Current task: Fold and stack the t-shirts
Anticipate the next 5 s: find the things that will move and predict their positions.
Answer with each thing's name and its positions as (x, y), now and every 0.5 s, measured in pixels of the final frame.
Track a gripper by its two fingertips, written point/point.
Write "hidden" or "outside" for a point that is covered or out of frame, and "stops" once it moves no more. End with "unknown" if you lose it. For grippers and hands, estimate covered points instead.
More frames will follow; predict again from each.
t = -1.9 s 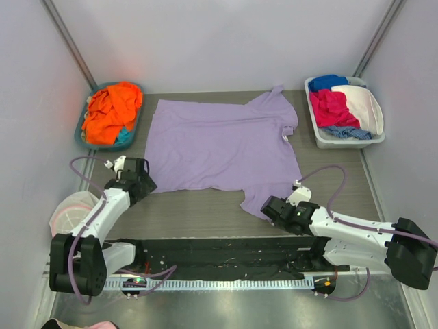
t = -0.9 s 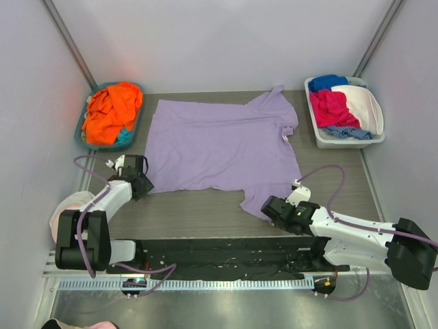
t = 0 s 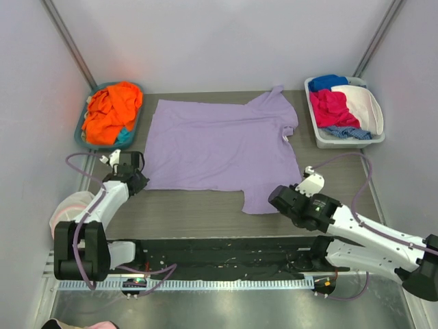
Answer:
lavender t-shirt: (226, 149) (225, 151) (225, 149) (224, 145) (224, 143) (224, 143) stops
robot's left gripper: (141, 185)/(141, 185) (137, 187)/(138, 187) (136, 191)/(136, 191) (138, 166)/(138, 166) (140, 162)/(140, 162) (142, 157)/(143, 157) (144, 156)/(144, 155) (144, 151)/(145, 151) stops
robot's right gripper: (285, 204)/(285, 204) (301, 200)/(301, 200) (309, 194)/(309, 194) (299, 171)/(299, 171) (297, 155)/(297, 155) (286, 134)/(286, 134) (280, 127)/(281, 127) (276, 116)/(276, 116) (275, 117)/(276, 117) (282, 118)/(282, 118) (283, 119)/(286, 119)

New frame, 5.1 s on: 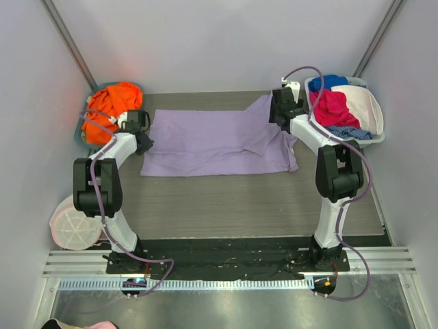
robot's left gripper: (143, 151)/(147, 148) (130, 156)/(147, 141) (135, 181)/(152, 167) (141, 179)/(148, 173) (143, 177)/(147, 174) (142, 177)/(146, 174) (137, 179)/(149, 167) (141, 175)/(146, 171) (144, 172)/(144, 172) (144, 172)/(144, 172) (141, 174)/(141, 174)
robot's right gripper: (278, 118)/(295, 120) (288, 122)/(310, 127) (288, 156)/(309, 162) (288, 164)/(306, 169) (287, 165)/(305, 169) (287, 165)/(304, 170) (287, 166)/(304, 171) (287, 167)/(304, 171) (287, 170)/(304, 175) (292, 168)/(299, 169) (299, 168)/(299, 168)

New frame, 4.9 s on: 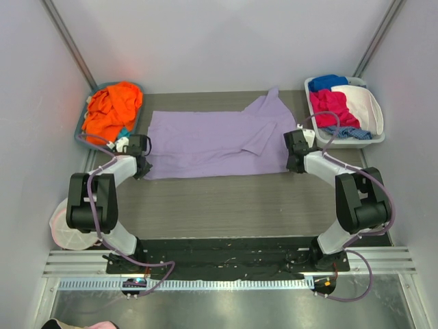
lavender t-shirt: (222, 141) (223, 144) (224, 150) (224, 156) (223, 163) (222, 168) stops
robot's left gripper: (141, 174)/(142, 174) (137, 174)/(137, 174) (135, 181)/(135, 181) (132, 191)/(132, 191) (129, 193)/(130, 193) (115, 202)/(132, 182) (120, 193)/(136, 173) (122, 196)/(139, 177) stops
robot's right gripper: (297, 169)/(298, 169) (314, 168)/(314, 168) (315, 176)/(315, 177) (313, 183)/(313, 183) (313, 187)/(313, 187) (314, 173)/(327, 183) (291, 168)/(300, 172) (258, 179)/(268, 182) (255, 182)/(264, 185) (259, 185)/(260, 186) (255, 175)/(256, 175)

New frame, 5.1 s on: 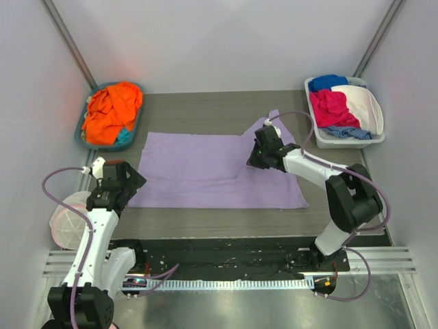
robot's left gripper: (122, 199)/(139, 180) (121, 199)/(139, 180) (121, 199)/(139, 180) (122, 199)/(139, 181) (121, 200)/(139, 181) (121, 200)/(138, 181) (120, 199)/(138, 181) (126, 192)/(144, 175) (126, 185)/(144, 169) stops
robot's right gripper: (249, 164)/(249, 164) (237, 155)/(246, 157) (239, 149)/(249, 151) (256, 161)/(267, 163) (258, 164)/(268, 166) (250, 149)/(260, 150) (250, 152)/(261, 153) (258, 151)/(270, 152) (276, 131)/(287, 134) (273, 122)/(283, 124) (269, 115)/(280, 117)

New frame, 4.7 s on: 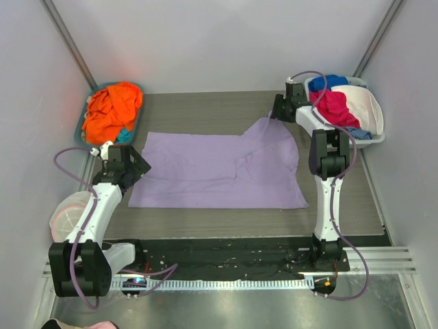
robot's left gripper: (127, 184)/(145, 168) (127, 184)/(145, 168) (127, 184)/(145, 168) (128, 169)/(146, 154) (148, 143)/(168, 135) (145, 133)/(166, 130) (142, 134)/(160, 131) (147, 132)/(160, 130) (147, 132)/(157, 130) (144, 135)/(158, 132) (146, 134)/(146, 134)
robot's right gripper: (271, 117)/(281, 119) (269, 113)/(279, 115) (273, 114)/(274, 114) stops

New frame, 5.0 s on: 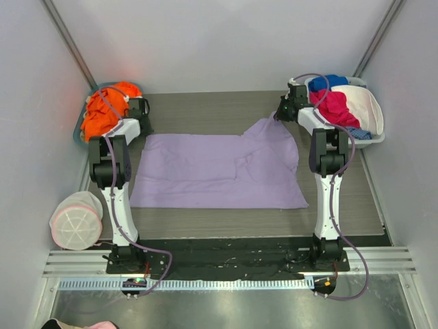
robot's left gripper: (146, 134)/(146, 134) (144, 136)/(159, 132) (143, 138)/(158, 135) (142, 138)/(157, 134) (143, 137)/(151, 135) (143, 137)/(156, 133) (140, 132)/(154, 128) (143, 136)/(155, 133) (145, 136)/(156, 134) (149, 134)/(149, 134) (149, 134)/(150, 134)

